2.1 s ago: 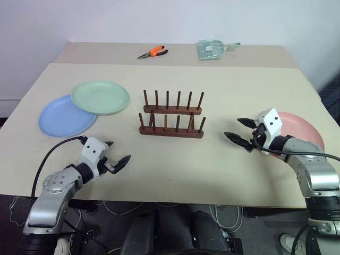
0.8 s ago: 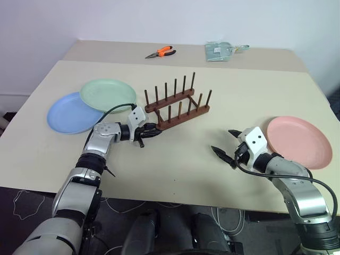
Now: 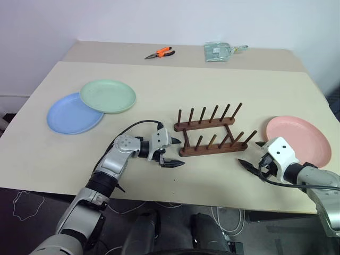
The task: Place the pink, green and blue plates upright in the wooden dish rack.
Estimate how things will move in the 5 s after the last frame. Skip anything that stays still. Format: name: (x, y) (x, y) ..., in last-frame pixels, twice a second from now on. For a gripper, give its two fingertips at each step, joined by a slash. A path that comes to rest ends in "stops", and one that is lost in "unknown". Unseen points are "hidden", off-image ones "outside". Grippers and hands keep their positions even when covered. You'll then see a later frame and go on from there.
wooden dish rack: (212, 133) (214, 134) (211, 121) (208, 113) (208, 113) (208, 113) (208, 113) (208, 113) (208, 113) (210, 114) (212, 114)
pink plate: (299, 142) (301, 143) (296, 141) (295, 140) (297, 139) (283, 105) (251, 65) (242, 80) (244, 91) (245, 95) (250, 97)
left gripper: (182, 142)/(185, 163) (178, 160)/(180, 164) (190, 140)/(192, 142) (183, 135)/(185, 138) (183, 142)/(186, 145) (187, 144)/(189, 147) (184, 144)/(186, 148) (184, 143)/(188, 147) (173, 129)/(183, 140) (132, 108)/(146, 117) (85, 101)/(91, 97)
right gripper: (237, 159)/(255, 142) (240, 159)/(242, 157) (227, 142)/(229, 140) (237, 137)/(245, 132) (261, 141)/(272, 133) (261, 108)/(268, 106) (245, 62)/(254, 61) (242, 64)/(245, 64) (252, 59)/(266, 55) (232, 70)/(257, 54) (172, 112)/(187, 84)

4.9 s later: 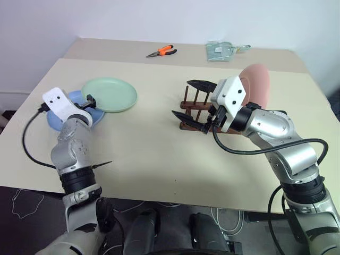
wooden dish rack: (212, 114) (210, 113) (210, 113) (207, 112) stops
pink plate: (251, 97) (248, 96) (246, 96) (243, 95) (242, 94) (241, 94) (241, 94) (241, 94) (246, 96) (246, 96) (243, 95)
green plate: (109, 95) (110, 89) (168, 58) (171, 65) (190, 67) (212, 72) (216, 88) (215, 93) (219, 93) (219, 93) (216, 93)
blue plate: (76, 111) (73, 112) (73, 113) (70, 114) (69, 114) (69, 114) (68, 114) (67, 114) (73, 112) (113, 78) (140, 73)
left gripper: (84, 102)/(90, 98) (91, 99)/(95, 96) (143, 69)/(147, 66) (160, 68)/(164, 66) (143, 74)/(152, 77) (151, 119)/(166, 131) (145, 121)/(161, 132) (72, 99)/(97, 99) (60, 125)/(62, 121) (88, 94)/(91, 91) (113, 87)/(116, 85)
right gripper: (172, 110)/(186, 82) (173, 117)/(189, 90) (164, 114)/(175, 82) (174, 95)/(172, 91) (188, 89)/(190, 87) (204, 81)/(214, 80) (204, 83)/(219, 75) (183, 84)/(206, 50) (164, 114)/(177, 81) (164, 123)/(173, 92) (156, 114)/(159, 99)

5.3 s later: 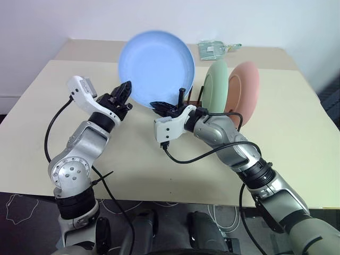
blue plate: (156, 70) (162, 54) (171, 57) (180, 72) (189, 83) (197, 94) (198, 94) (198, 94) (198, 94) (197, 94) (193, 93)
left gripper: (127, 83)/(131, 81) (100, 91)/(114, 91) (113, 118)/(132, 123) (131, 124)/(148, 132) (133, 124)/(150, 131) (133, 124)/(150, 131) (136, 125)/(153, 132) (139, 124)/(155, 132) (140, 124)/(157, 132) stops
right gripper: (151, 108)/(150, 103) (151, 86)/(157, 82) (161, 67)/(171, 66) (175, 65)/(188, 62) (190, 61)/(211, 48) (210, 69)/(236, 49) (214, 98)/(222, 92) (205, 113)/(206, 111) (202, 115)/(203, 113) (203, 113)/(204, 111) (198, 111)/(199, 108)

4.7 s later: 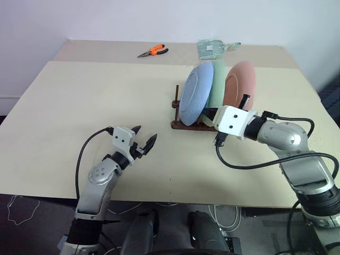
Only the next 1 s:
blue plate: (196, 94) (191, 92) (186, 91)
right gripper: (201, 112)/(202, 109) (197, 110)/(198, 108) (233, 95)/(234, 92)

